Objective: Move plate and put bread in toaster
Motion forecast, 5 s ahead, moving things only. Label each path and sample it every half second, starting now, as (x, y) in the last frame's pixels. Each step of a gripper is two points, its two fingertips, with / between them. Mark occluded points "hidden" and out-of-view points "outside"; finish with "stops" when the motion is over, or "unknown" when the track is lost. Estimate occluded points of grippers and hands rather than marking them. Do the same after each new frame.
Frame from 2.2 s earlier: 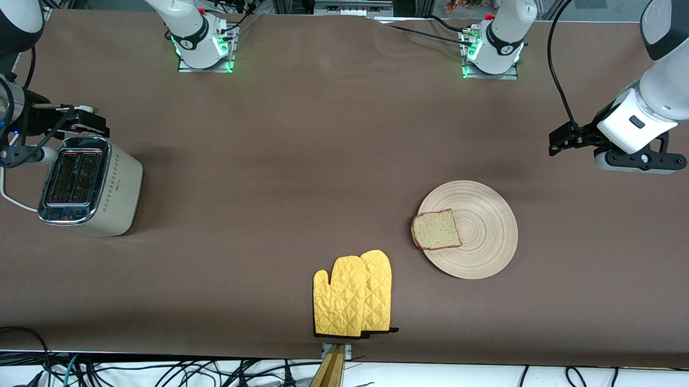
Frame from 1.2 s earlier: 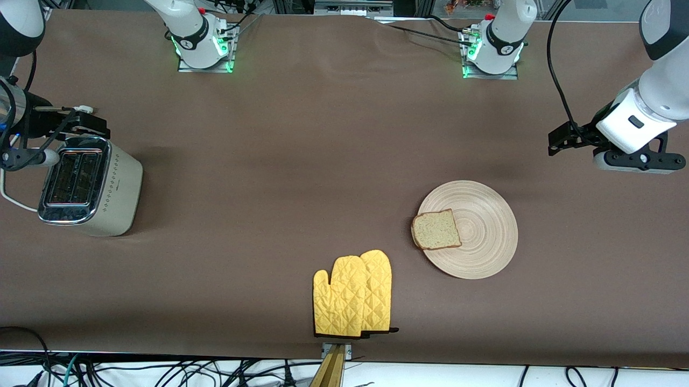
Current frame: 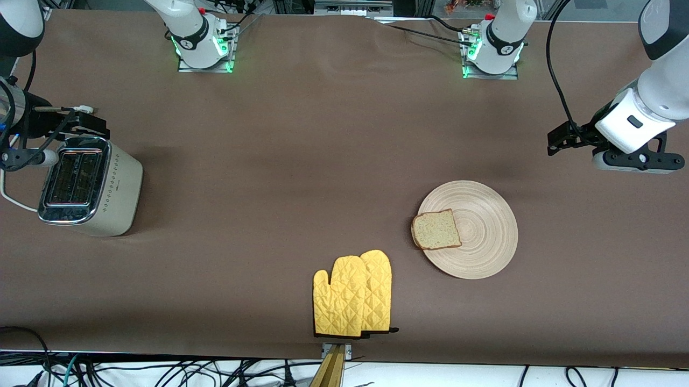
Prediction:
robot's left gripper: (551, 151)/(592, 154) (551, 151)/(592, 154) (551, 151)/(592, 154) (551, 151)/(592, 154) (551, 151)/(592, 154) (552, 151)/(593, 154) (555, 161)/(594, 163) (554, 175)/(588, 178) (543, 194)/(570, 199) (536, 205)/(552, 212) (527, 211)/(536, 220)

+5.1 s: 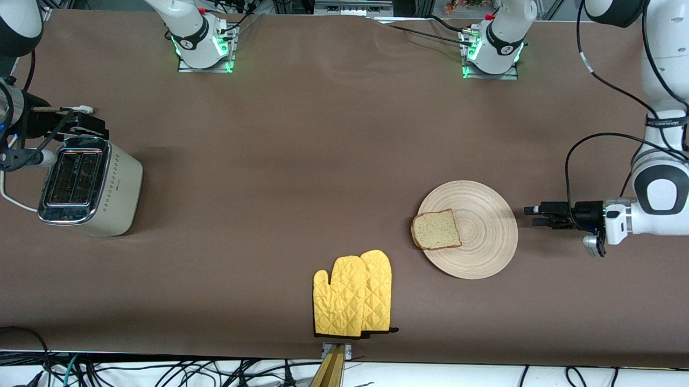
round wooden plate: (467, 229) (467, 229) (467, 229) (467, 228) (464, 223) (439, 221) (391, 218) (342, 214) (335, 211) stops
slice of bread: (436, 230) (436, 230) (436, 230) (435, 225) (431, 209) (406, 206) (359, 202) (311, 201) (303, 200) stops
robot's left gripper: (525, 211)/(532, 221) (513, 214)/(517, 224) (509, 212)/(513, 224) (508, 218)/(509, 221) (508, 218)/(509, 219) (495, 214)/(495, 214) (441, 212)/(442, 212) (384, 204)/(385, 205) (374, 197)/(375, 198) (378, 196)/(383, 198) (418, 202)/(432, 215)

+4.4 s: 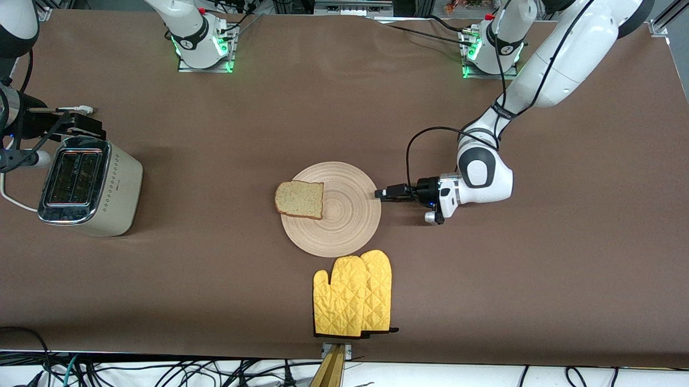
robot's left gripper: (376, 194)/(381, 197) (413, 201)/(426, 213) (450, 209)/(470, 233) (472, 203)/(494, 232) (480, 184)/(515, 207) (547, 170)/(594, 186) (563, 138)/(608, 149) (561, 127)/(604, 138) (564, 138)/(608, 149) stops
robot's right gripper: (62, 138)/(103, 137) (65, 141)/(105, 139) (78, 147)/(117, 145) (127, 169)/(159, 166) (187, 192)/(215, 192) (224, 194)/(249, 195) (254, 196)/(278, 198) (266, 196)/(289, 200) (275, 196)/(287, 198) (281, 196)/(284, 197) (274, 193)/(276, 193)

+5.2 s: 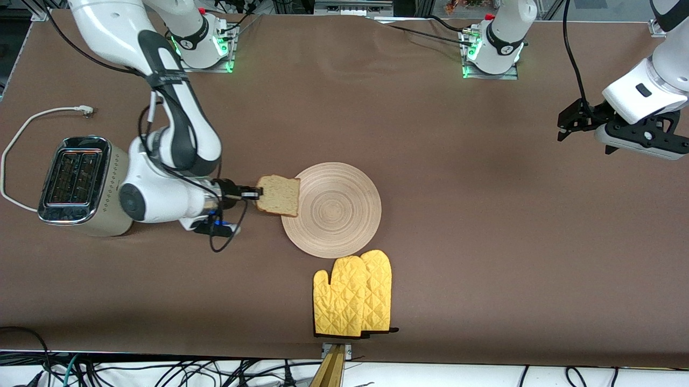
slice of bread: (278, 196) (196, 174) (108, 160) (64, 155) (50, 164) (54, 176) (62, 181) (72, 183) stops
robot's left gripper: (561, 137)/(605, 149) (561, 137)/(605, 149) (561, 137)/(604, 149) (560, 137)/(603, 149) (559, 137)/(602, 149) (560, 137)/(604, 149) (568, 138)/(611, 149) (571, 139)/(615, 149) (570, 141)/(614, 151) (573, 144)/(617, 155) (567, 143)/(612, 155)
robot's right gripper: (258, 191)/(260, 191) (171, 169)/(173, 170) (85, 156)/(88, 157) (26, 143)/(29, 144) (24, 158)/(28, 158) (26, 172)/(30, 172) (44, 181)/(47, 181) (61, 185)/(63, 185) (70, 190)/(72, 190) (68, 188)/(70, 188) (64, 181)/(67, 182)

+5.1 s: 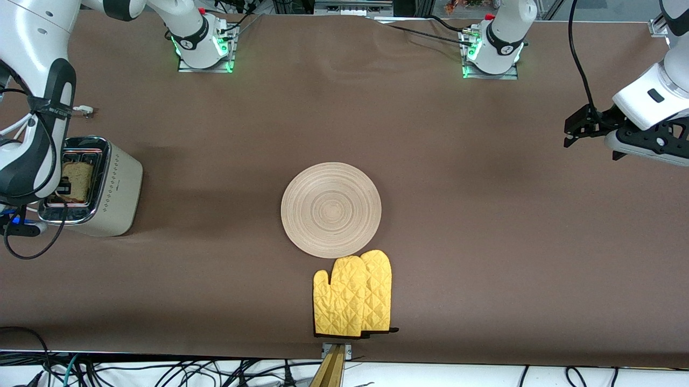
robot's right gripper: (64, 180)/(67, 180) (65, 175)/(67, 176) (68, 175)/(71, 176) (50, 173)/(78, 181) (25, 176)/(65, 184) (42, 178)/(84, 181) (65, 174)/(104, 172) (40, 164)/(80, 162) (29, 143)/(72, 140) (40, 142)/(81, 142) (41, 140)/(82, 141)

